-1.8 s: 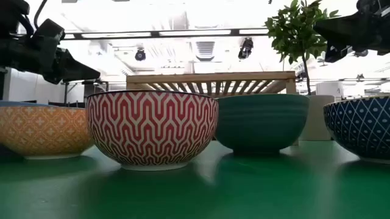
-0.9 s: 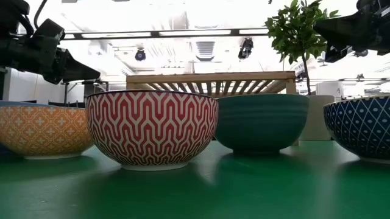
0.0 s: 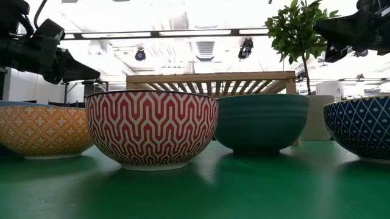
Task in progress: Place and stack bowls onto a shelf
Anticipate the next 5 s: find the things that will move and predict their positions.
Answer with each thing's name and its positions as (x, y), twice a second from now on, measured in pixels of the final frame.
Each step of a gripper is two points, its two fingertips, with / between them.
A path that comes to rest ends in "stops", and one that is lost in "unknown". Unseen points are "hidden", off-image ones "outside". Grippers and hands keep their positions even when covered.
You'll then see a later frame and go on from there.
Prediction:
robot's left gripper: (97, 76)/(97, 76) (97, 76)/(97, 75) (97, 76)/(97, 75) (98, 76)/(98, 75) (98, 76)/(98, 75) (98, 76)/(98, 75) (98, 75)/(97, 75) (97, 74)/(98, 71) (99, 70)/(99, 67) (100, 59)/(100, 55) (101, 56)/(100, 52)
robot's right gripper: (311, 39)/(310, 39) (311, 39)/(310, 39) (311, 39)/(310, 39) (319, 21)/(319, 22) (324, 9)/(323, 10) (296, 8)/(295, 9) (284, 24)/(283, 25) (280, 10)/(279, 11) outside (235, 37)/(234, 41) (256, 103)/(249, 105)

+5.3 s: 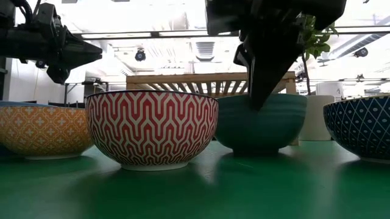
green ribbed bowl: (258, 123) (224, 64) (188, 28) (183, 56) (178, 63) stops
navy diamond-patterned bowl: (372, 128) (372, 128) (372, 128) (372, 128) (372, 128) (372, 128) (372, 128) (372, 128) (364, 128) (355, 128) (331, 113)
robot's left gripper: (101, 56)/(100, 52) (101, 56)/(100, 52) (101, 54)/(100, 50) (101, 52)/(100, 48) (101, 51)/(101, 47) (100, 49)/(100, 45) stops
robot's right gripper: (254, 106)/(253, 107) outside (183, 14)/(183, 14) (177, 53)/(177, 53) (176, 54)/(177, 54) (180, 26)/(184, 30) outside/(243, 2) (363, 62)/(375, 68) (361, 102)/(367, 104) (344, 102)/(344, 102) (293, 58)/(293, 58)

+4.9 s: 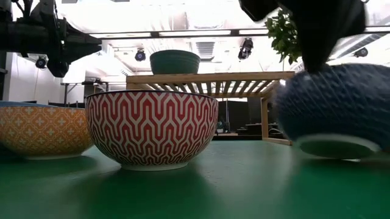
navy diamond-patterned bowl: (339, 111) (300, 124) (292, 127) (292, 127) (267, 123) (282, 74) (239, 33) (237, 65) (236, 69) stops
red and white patterned bowl: (152, 129) (146, 129) (144, 130) (144, 130) (125, 130) (116, 130) stops
robot's left gripper: (100, 47)/(100, 43) (100, 46)/(100, 42) (100, 46)/(100, 41) (100, 45)/(100, 41) (100, 45)/(100, 40) (100, 45)/(100, 40) (100, 44)/(100, 40) (100, 44)/(100, 40) (100, 44)/(100, 40) (100, 37)/(99, 31) outside
robot's right gripper: (313, 67)/(313, 67) (287, 59)/(287, 59) (280, 38)/(277, 46) (279, 74)/(271, 92) (271, 110)/(269, 114) (276, 26)/(275, 27) (232, 28)/(232, 28) (232, 62)/(232, 62) (231, 65)/(231, 65) (235, 49)/(236, 50) (267, 6)/(264, 9)

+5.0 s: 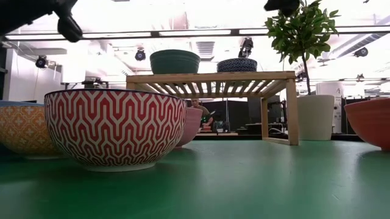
blue-gray ribbed bowl: (18, 126) (18, 126) (18, 126) (18, 126) (18, 126) (18, 126) (18, 126) (27, 110) (80, 76) (142, 39) (168, 29)
robot's left gripper: outside outside (121, 10)/(122, 3) (64, 42)/(65, 39) (13, 80)/(12, 83) outside (3, 108)/(2, 110) (8, 99)/(8, 99) (102, 13)/(102, 13) outside (166, 23)/(166, 23)
robot's right gripper: (267, 6)/(264, 9) (291, 34)/(287, 37) (299, 52)/(296, 54) (304, 40)/(300, 42) (307, 44)/(303, 47) (314, 48)/(309, 51) stops

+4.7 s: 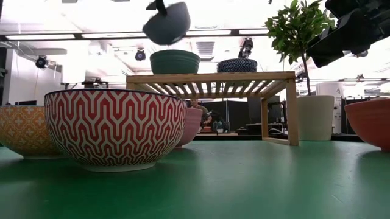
blue-gray ribbed bowl: (168, 24) (169, 33) (170, 43) (172, 46) (173, 48) (175, 49) (175, 51) (175, 54) stops
robot's left gripper: (165, 15)/(165, 15) (166, 24)/(166, 24) (167, 36)/(167, 35) (168, 36)/(169, 35) (170, 13)/(171, 11) (178, 16)/(179, 15) (181, 35)/(182, 35) (181, 40)/(182, 40) (181, 40)/(182, 40) (180, 32)/(181, 31) (172, 0)/outside
robot's right gripper: (312, 50)/(308, 52) (312, 50)/(308, 52) (312, 50)/(308, 52) (312, 49)/(308, 52) (312, 49)/(308, 52) (310, 42)/(305, 46) (310, 43)/(305, 46) (310, 43)/(305, 46) (310, 43)/(305, 46) (310, 43)/(305, 47) (308, 41)/(303, 44)

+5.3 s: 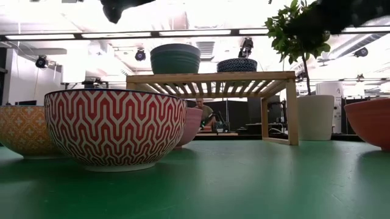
robot's left gripper: outside (136, 2)/outside (132, 6)/(132, 4) (129, 7)/(129, 5) (129, 6)/(129, 4) (129, 6)/(129, 4) (130, 6)/(130, 4) outside outside outside outside
robot's right gripper: (283, 27)/(281, 31) (224, 11)/(225, 13) (193, 38)/(194, 38) (194, 46)/(194, 46) (194, 46)/(194, 46) (202, 4)/(202, 4) (263, 5)/(263, 5) (283, 15)/(283, 15) (337, 46)/(337, 46) (335, 45)/(339, 50) (293, 47)/(296, 56)

